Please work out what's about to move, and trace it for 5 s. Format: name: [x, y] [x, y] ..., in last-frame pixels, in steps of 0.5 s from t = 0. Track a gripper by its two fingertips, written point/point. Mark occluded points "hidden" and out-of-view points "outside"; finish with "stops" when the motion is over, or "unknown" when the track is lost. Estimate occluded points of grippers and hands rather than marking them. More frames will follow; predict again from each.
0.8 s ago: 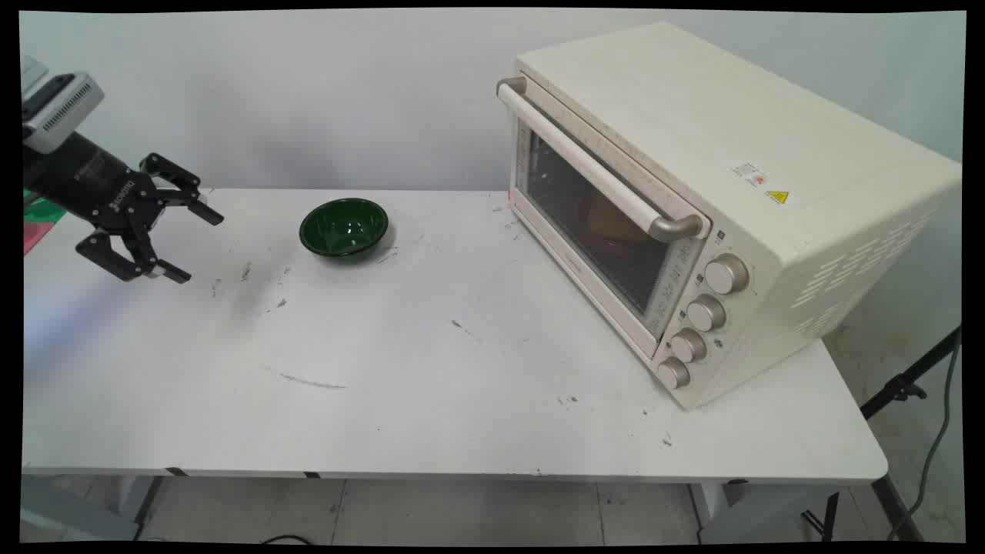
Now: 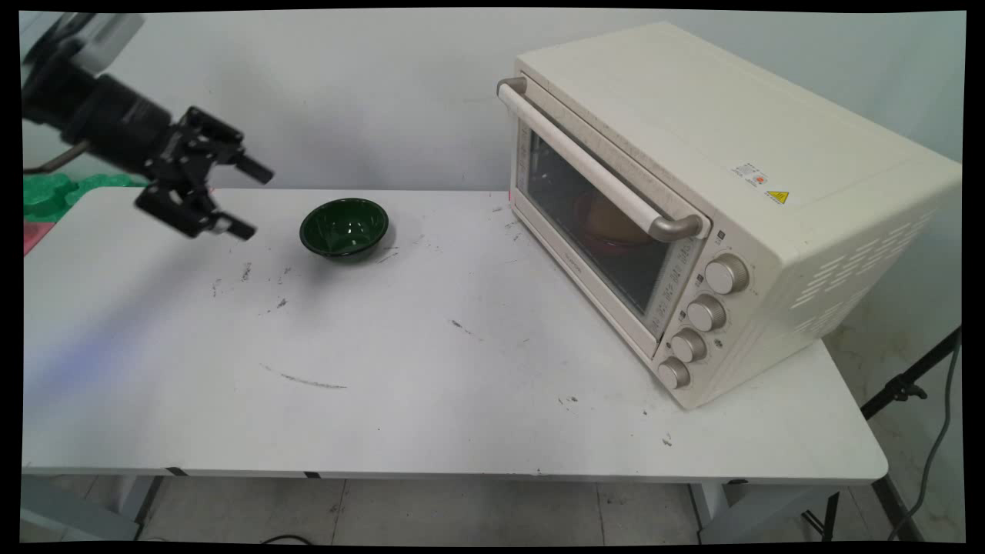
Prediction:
glass oven door with handle: [596, 208] [596, 208] [596, 208] [596, 208] [596, 208] [596, 208] [596, 208] [594, 209] [589, 214] [581, 219] [571, 226]
black two-finger gripper: [251, 234]/[271, 177] [350, 181]/[348, 136] [430, 147]/[423, 114] [506, 117]/[498, 98] [559, 104]/[550, 93] [578, 117]/[568, 107] [580, 132]/[570, 121] [581, 143]/[569, 131] [573, 154]/[562, 142] [554, 166]/[543, 153] [529, 178]/[522, 166]

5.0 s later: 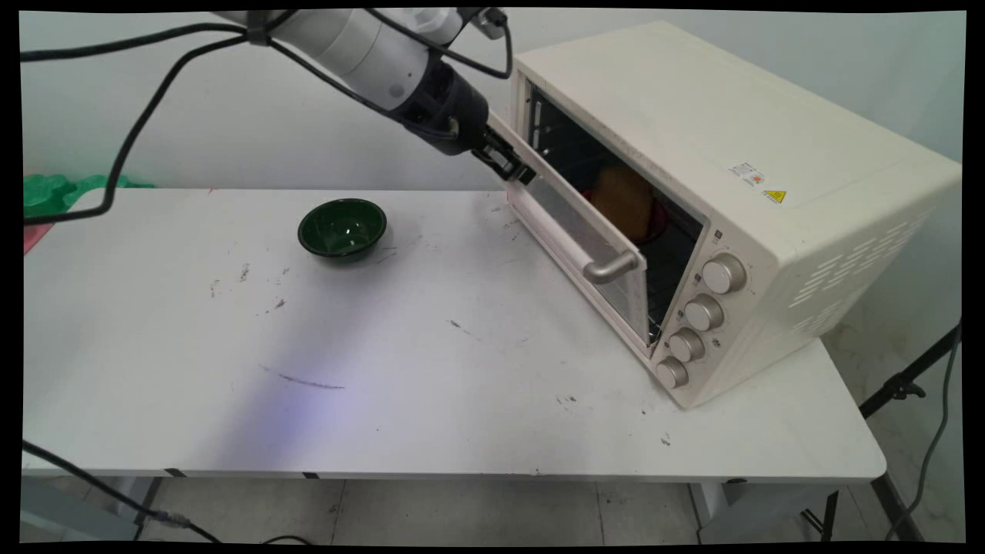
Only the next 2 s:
glass oven door with handle: [571, 226] [558, 235] [545, 244] [535, 252] [527, 260]
black two-finger gripper: [529, 178]/[522, 166] [506, 195]/[500, 184] [486, 212]/[481, 202] [471, 228]/[467, 218] [457, 239]/[452, 228]

